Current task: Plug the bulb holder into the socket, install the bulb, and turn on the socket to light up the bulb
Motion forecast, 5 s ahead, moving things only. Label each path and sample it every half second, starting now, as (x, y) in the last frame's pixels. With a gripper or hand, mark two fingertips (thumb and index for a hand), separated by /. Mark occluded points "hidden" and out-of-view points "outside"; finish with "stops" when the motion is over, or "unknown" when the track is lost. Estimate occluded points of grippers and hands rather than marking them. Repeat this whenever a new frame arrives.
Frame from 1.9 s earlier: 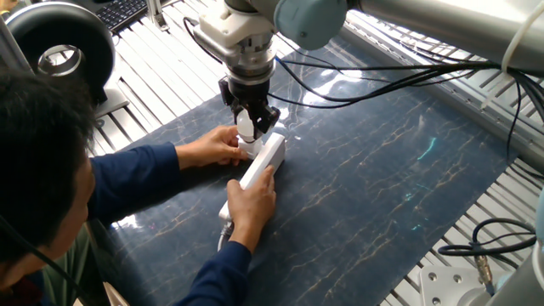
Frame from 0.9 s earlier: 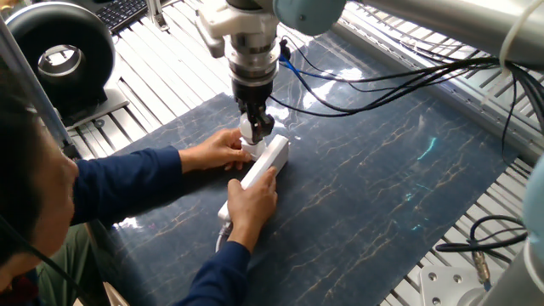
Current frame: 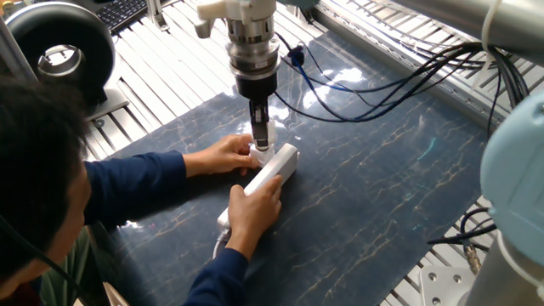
white light bulb: (263, 134) (270, 137) (270, 136) (265, 134) (261, 130) (260, 127) stops
gripper: (262, 147)/(262, 146) (265, 150)/(265, 150) (265, 149)/(266, 147) (255, 145)/(269, 127) (254, 137)/(268, 114) (250, 135)/(264, 111) (244, 135)/(253, 109) (241, 128)/(241, 99) (239, 126)/(228, 101) (248, 131)/(230, 109) (260, 135)/(238, 116)

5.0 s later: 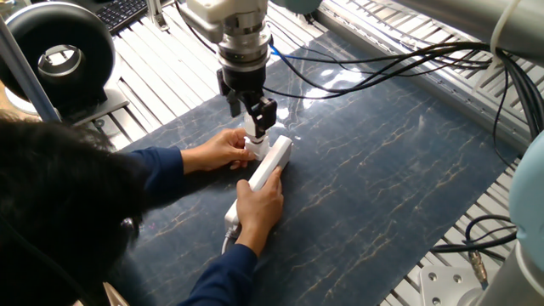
gripper: (260, 135)/(238, 116) (267, 132)/(244, 116) (267, 129)/(244, 116) (265, 129)/(244, 118) (256, 124)/(256, 124) (258, 125)/(258, 125) (260, 129)/(260, 129) (262, 134)/(262, 134) (263, 136)/(262, 136) stops

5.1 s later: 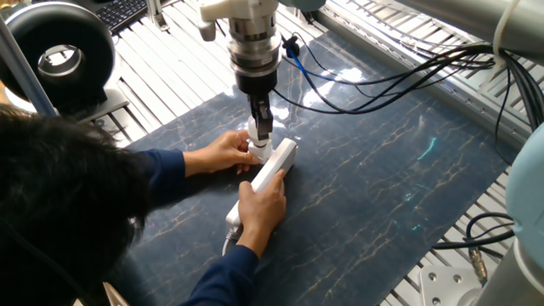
gripper: (265, 139)/(264, 139) (266, 141)/(266, 140) (268, 142)/(268, 142) (267, 143)/(267, 143) (267, 143)/(267, 142) (261, 147)/(269, 125) (259, 139)/(264, 113) (254, 136)/(257, 110) (250, 143)/(250, 115) (257, 150)/(253, 124) (266, 149)/(259, 124)

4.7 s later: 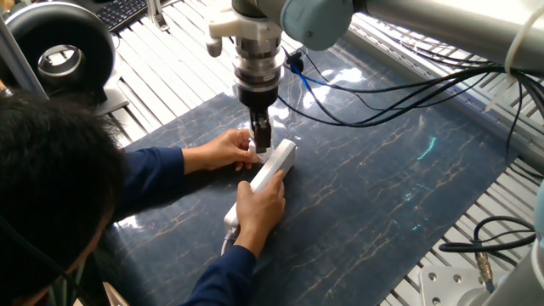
gripper: (261, 150)/(256, 124) (266, 147)/(259, 125) (262, 139)/(262, 136) (262, 142)/(262, 141) (265, 149)/(265, 149) (260, 154)/(269, 142) (252, 150)/(267, 124) (256, 144)/(263, 116) (256, 149)/(260, 122) (260, 149)/(259, 123) (262, 147)/(257, 124)

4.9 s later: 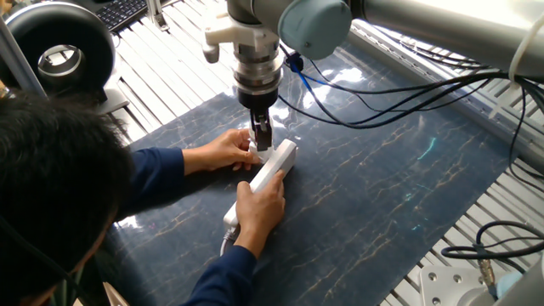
gripper: (262, 148)/(258, 123) (259, 140)/(257, 134) (258, 138)/(258, 137) (259, 148)/(259, 148) (253, 155)/(264, 142) (250, 148)/(266, 124) (254, 143)/(265, 118) (259, 145)/(266, 120) (263, 144)/(264, 118) (266, 144)/(263, 120) (265, 149)/(260, 128)

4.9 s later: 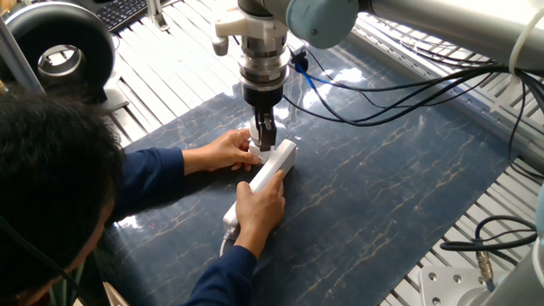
hand on the right: (242, 183)/(281, 172) (242, 183)/(281, 172) (242, 183)/(281, 172) (241, 183)/(281, 172) (241, 183)/(281, 172) (241, 184)/(281, 172) (241, 184)/(281, 173) (242, 183)/(281, 172) (244, 180)/(282, 170) (238, 185)/(275, 181) (236, 187)/(272, 185)
gripper: (265, 149)/(260, 127) (265, 152)/(259, 132) (264, 149)/(259, 136) (264, 141)/(263, 141) (268, 144)/(268, 144) (271, 147)/(271, 146) (268, 147)/(272, 143) (246, 148)/(269, 126) (241, 138)/(259, 117) (249, 98)/(249, 97) (239, 74)/(239, 73)

